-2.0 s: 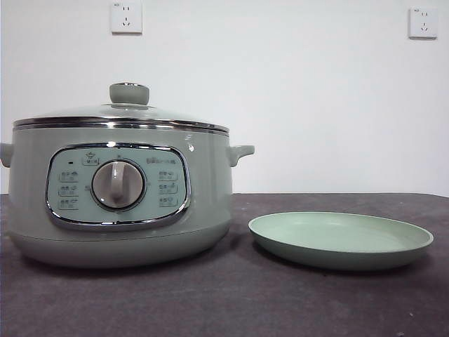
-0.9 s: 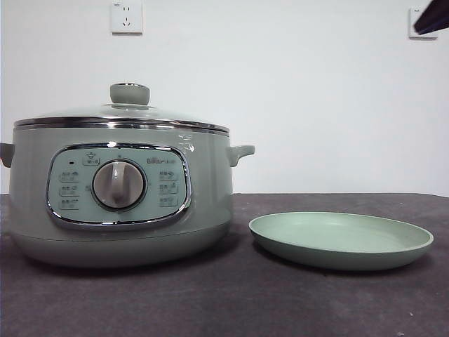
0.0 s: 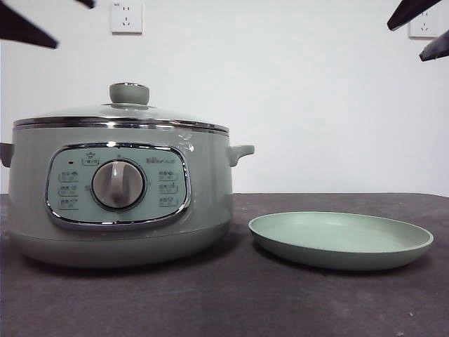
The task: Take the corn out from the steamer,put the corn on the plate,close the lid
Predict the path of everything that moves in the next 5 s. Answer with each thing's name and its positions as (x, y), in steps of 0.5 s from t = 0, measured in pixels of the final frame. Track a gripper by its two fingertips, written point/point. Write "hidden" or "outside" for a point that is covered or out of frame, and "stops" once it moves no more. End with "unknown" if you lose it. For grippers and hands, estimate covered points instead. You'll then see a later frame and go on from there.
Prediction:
glass lid with knob: (122, 112) (122, 112) (122, 112) (118, 104) hidden hidden hidden hidden hidden hidden hidden
yellow corn cob: hidden hidden hidden hidden hidden hidden hidden hidden (161, 98) (255, 60) (338, 88)
left gripper: (56, 46)/(93, 6) (114, 56)/(153, 29) (111, 101)/(161, 94) (107, 88)/(146, 83) outside outside outside outside outside outside outside
right gripper: (389, 27)/(421, 58) (388, 34)/(420, 63) (388, 35)/(421, 65) (383, 32)/(413, 64) (266, 17)/(304, 59) (167, 60)/(214, 88) (131, 135)/(183, 147) (129, 179)/(174, 183) (143, 130)/(175, 120) (240, 74)/(265, 56) (322, 105)/(344, 86)

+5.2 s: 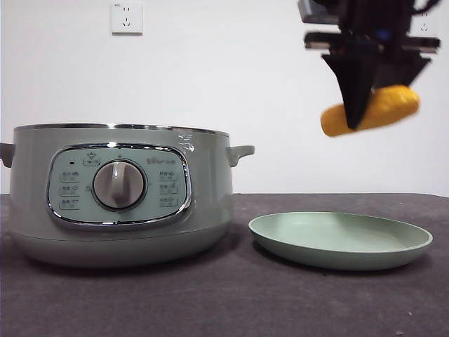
glass lid with knob: hidden (32, 1) (40, 6) (62, 18) (90, 52) (115, 94) (123, 113) stops
yellow corn cob: (370, 110) (352, 177) (343, 220) (343, 229) stops
left gripper: outside outside outside outside outside (105, 76)/(144, 75) (114, 102)/(152, 101) (114, 103)/(153, 101) outside outside outside
right gripper: (353, 129)/(375, 111) (334, 192)/(359, 177) (326, 234)/(352, 220) (325, 225)/(362, 218) (331, 171)/(373, 173) (351, 113)/(393, 118) (372, 102)/(415, 107) (384, 82)/(417, 87) (408, 39)/(419, 41) outside (439, 17)/(443, 19)

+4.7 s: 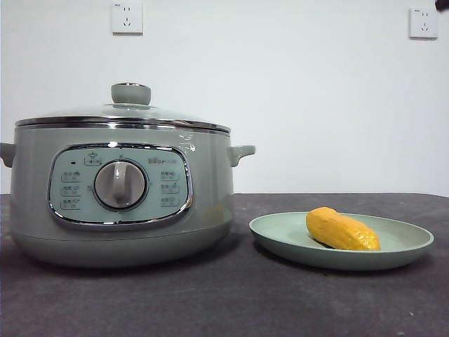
right gripper: (438, 8)/(442, 10) (441, 25)/(445, 27) (441, 25)/(445, 28) (441, 26)/(445, 29) (441, 27)/(445, 29) (441, 27)/(445, 29) (441, 27)/(445, 29) outside outside outside outside

